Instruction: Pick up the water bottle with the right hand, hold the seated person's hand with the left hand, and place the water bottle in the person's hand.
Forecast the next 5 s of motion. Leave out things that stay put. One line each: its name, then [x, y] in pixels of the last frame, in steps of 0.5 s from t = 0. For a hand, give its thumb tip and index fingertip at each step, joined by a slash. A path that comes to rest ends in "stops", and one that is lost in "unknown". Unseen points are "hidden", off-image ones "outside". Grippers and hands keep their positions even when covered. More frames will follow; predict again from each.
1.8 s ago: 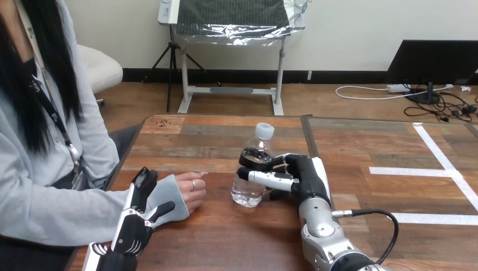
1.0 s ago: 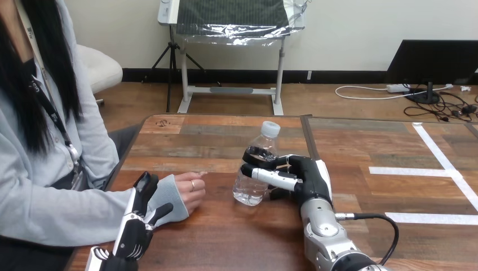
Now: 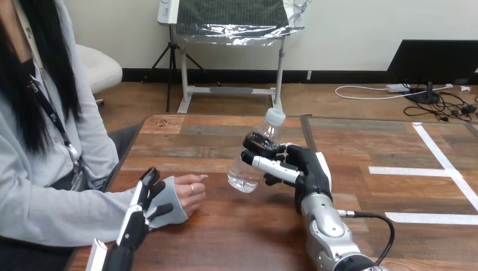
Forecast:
clear water bottle: [256, 152] [257, 146] [259, 140] [262, 136] [266, 133] [267, 133] [270, 132] [273, 130] [273, 128] [275, 127] [280, 127]
left robot hand: [172, 207]/[158, 171] [196, 247]/[152, 163] [198, 256]/[141, 154] [177, 251]/[131, 152] [152, 252]/[126, 156] [143, 247]/[129, 160] [142, 246]/[137, 167] [140, 251]/[140, 178] [140, 249]/[142, 177] [141, 246]/[145, 178] [143, 241]/[148, 180]
right robot hand: [243, 155]/[244, 142] [245, 149]/[246, 135] [247, 143]/[248, 128] [249, 141]/[251, 125] [253, 139]/[254, 123] [255, 140]/[255, 123] [258, 138]/[258, 122] [260, 137]/[260, 120] [260, 135]/[260, 119] [262, 135]/[262, 118] [267, 135]/[267, 117]
human hand: [208, 176]/[205, 187] [207, 178]/[204, 188] [206, 179]/[203, 190] [206, 181]/[203, 191] [207, 182]/[204, 192] [207, 183]/[204, 193] [206, 183]/[203, 194] [207, 183]/[204, 194] [209, 186]/[205, 196] [213, 189]/[208, 198] [218, 193]/[211, 201]

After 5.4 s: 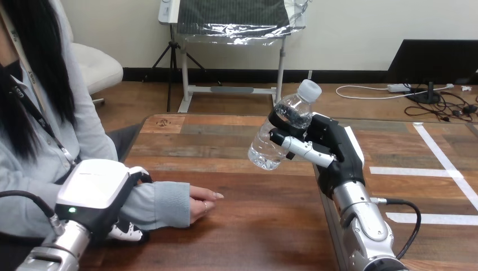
clear water bottle: [284, 127] [284, 127] [285, 128] [285, 128] [281, 134] [277, 140] [271, 147] [263, 157] [254, 166] [249, 167] [244, 165]
left robot hand: [146, 237]/[150, 182] [146, 235]/[149, 182] [147, 233]/[148, 183] [148, 231]/[147, 183] [149, 233]/[148, 185] [151, 235]/[149, 186] [154, 235]/[152, 185] [160, 232]/[157, 181] [165, 228]/[163, 176] [169, 221]/[166, 168] [171, 213]/[169, 160]
right robot hand: [270, 135]/[270, 117] [271, 135]/[271, 118] [272, 135]/[272, 119] [273, 135]/[273, 120] [269, 141]/[269, 126] [265, 147]/[265, 131] [259, 155]/[258, 139] [250, 165]/[249, 151] [241, 176]/[240, 162] [237, 177]/[234, 164] [233, 176]/[228, 162]
human hand: [223, 196]/[214, 204] [222, 196]/[214, 204] [222, 196]/[214, 204] [221, 195]/[214, 204] [220, 197]/[215, 207] [219, 199]/[215, 210] [218, 197]/[222, 212] [216, 187]/[239, 213] [215, 178]/[256, 214] [216, 173]/[261, 209] [219, 170]/[262, 202]

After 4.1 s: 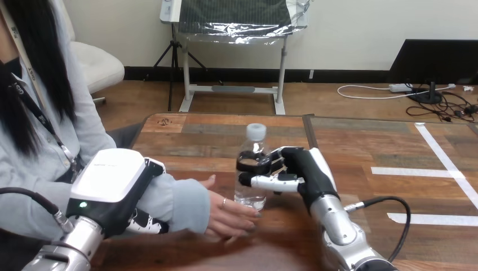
clear water bottle: [252, 168] [248, 167] [243, 165] [239, 163] [245, 156] [249, 152] [252, 150] stops
left robot hand: [167, 228]/[164, 175] [169, 219]/[166, 167] [172, 211]/[169, 158] [174, 203]/[172, 150] [177, 199]/[175, 147] [184, 199]/[182, 147] [187, 198]/[185, 146] [189, 196]/[186, 145] [190, 196]/[188, 144] [191, 196]/[193, 139] [193, 197]/[199, 133]
right robot hand: [240, 178]/[238, 165] [236, 177]/[233, 163] [232, 176]/[227, 162] [228, 175]/[222, 161] [232, 168]/[227, 152] [236, 164]/[232, 146] [238, 163]/[234, 144] [240, 162]/[236, 143] [240, 162]/[236, 141] [243, 158]/[235, 141] [247, 153]/[235, 142]
human hand: [214, 176]/[260, 214] [217, 173]/[261, 207] [219, 169]/[262, 201] [222, 166]/[264, 194] [225, 157]/[265, 187] [229, 150]/[263, 183] [232, 148]/[264, 181] [233, 146]/[266, 180] [233, 145]/[265, 179] [233, 146]/[265, 176] [233, 147]/[267, 172]

